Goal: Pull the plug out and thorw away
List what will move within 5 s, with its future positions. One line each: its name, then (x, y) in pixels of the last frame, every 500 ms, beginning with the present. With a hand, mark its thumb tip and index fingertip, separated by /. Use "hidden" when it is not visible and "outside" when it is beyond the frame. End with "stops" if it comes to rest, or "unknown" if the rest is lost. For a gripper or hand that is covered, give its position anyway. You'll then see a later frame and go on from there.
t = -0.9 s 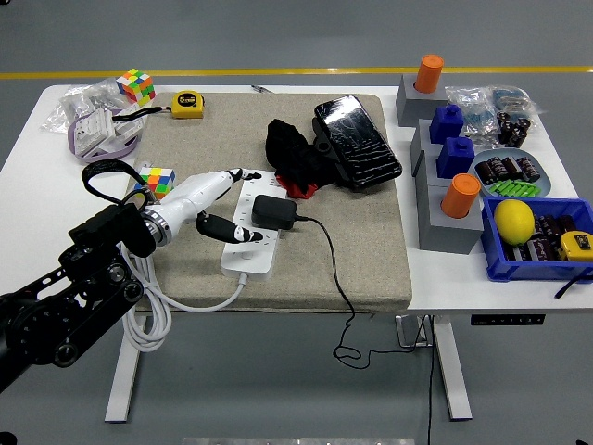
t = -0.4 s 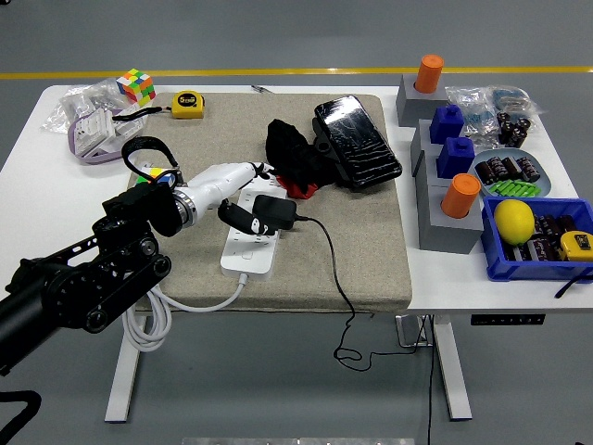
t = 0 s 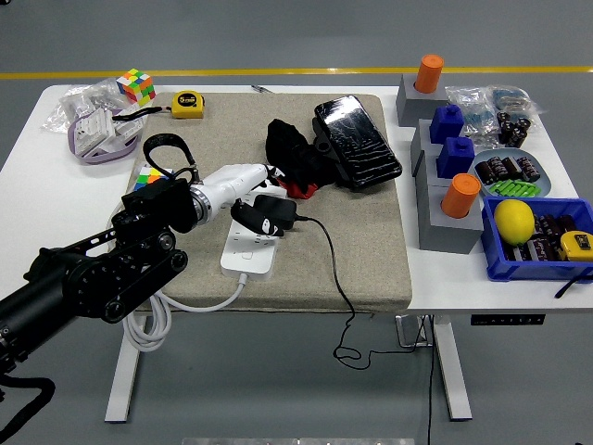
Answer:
black power adapter plug: (274, 212) (275, 215) (291, 206) (316, 219) (324, 254) (323, 261) stops
white and black robot hand: (283, 234)/(284, 175) (278, 231)/(284, 194) (287, 223)/(301, 184) (317, 235)/(327, 199) (320, 271)/(334, 235) (366, 229)/(350, 158) (285, 261)/(287, 201) (244, 285)/(258, 238) (239, 295)/(255, 250) (240, 300)/(256, 254) (259, 222)/(263, 169)

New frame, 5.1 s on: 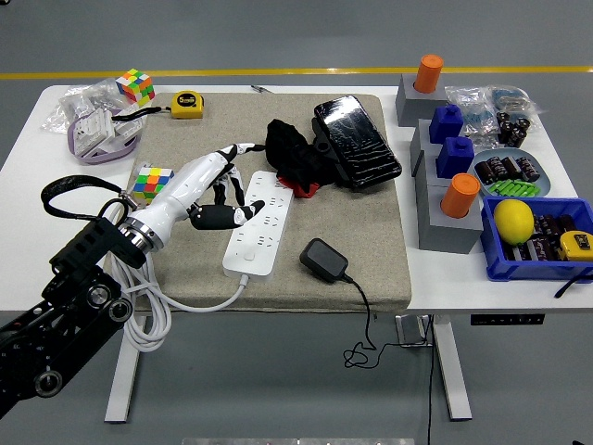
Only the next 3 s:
white and black robot hand: (264, 203)/(265, 147) (248, 191)/(225, 125) (245, 188)/(221, 123) (242, 192)/(218, 127) (242, 189)/(218, 124) (241, 184)/(217, 118) (242, 184)/(218, 118)

